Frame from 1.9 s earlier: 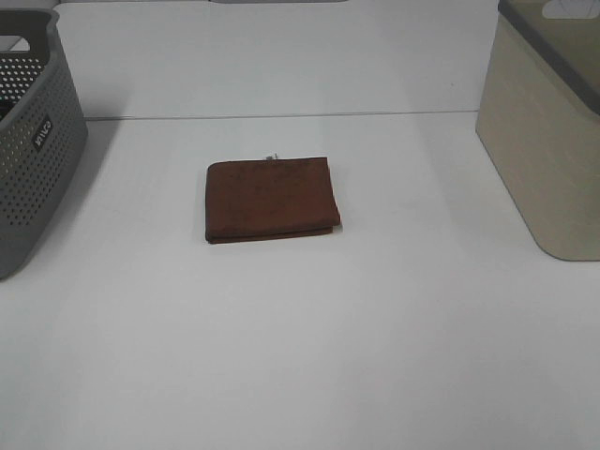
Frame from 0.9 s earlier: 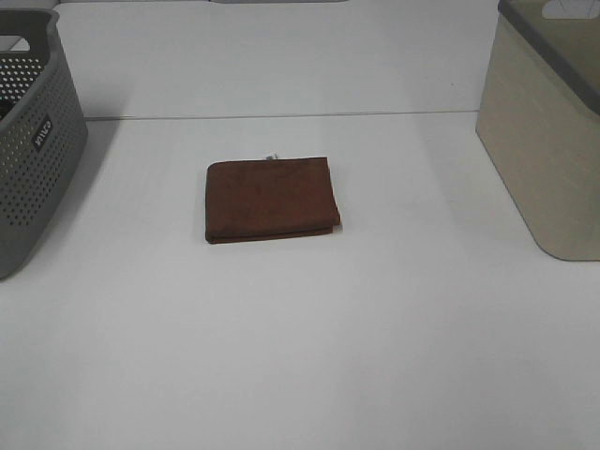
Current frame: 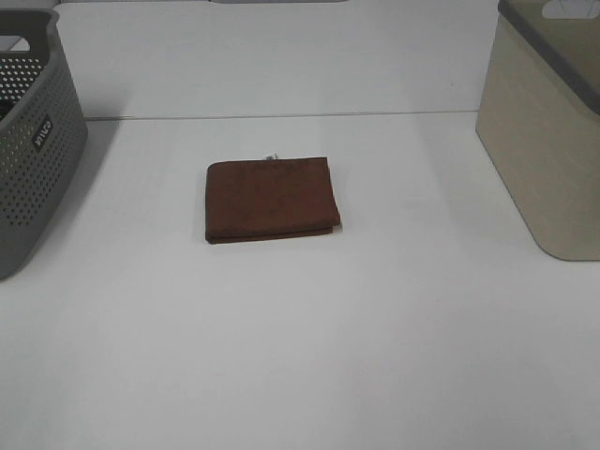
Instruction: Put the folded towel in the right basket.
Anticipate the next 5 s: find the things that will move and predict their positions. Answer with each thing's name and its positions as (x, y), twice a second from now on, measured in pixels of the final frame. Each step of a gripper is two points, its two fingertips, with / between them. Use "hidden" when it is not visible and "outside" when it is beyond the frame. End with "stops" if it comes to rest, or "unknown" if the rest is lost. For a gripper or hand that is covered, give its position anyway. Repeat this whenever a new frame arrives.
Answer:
black robot gripper: outside outside outside outside outside outside outside outside (330, 136)/(370, 145) (321, 177)/(359, 188) (303, 187)/(339, 199)

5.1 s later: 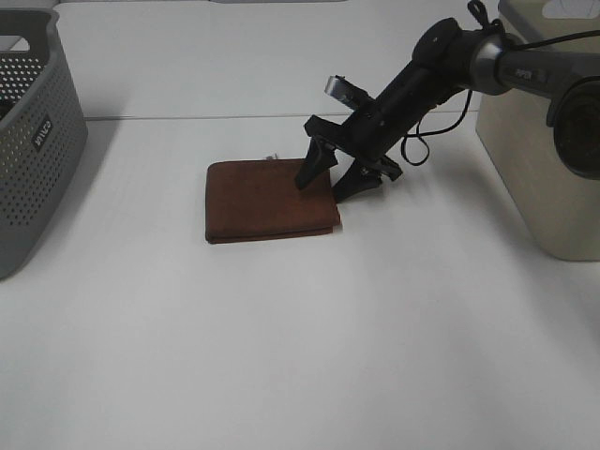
folded brown towel: (271, 200) (272, 199) (296, 159) (367, 49) (448, 53) (528, 56) (588, 58) hidden hidden hidden hidden
black robot gripper: (300, 188)/(337, 200) (305, 196)/(322, 195) (322, 140)/(334, 137) (364, 13)/(373, 9) outside outside outside outside outside outside outside

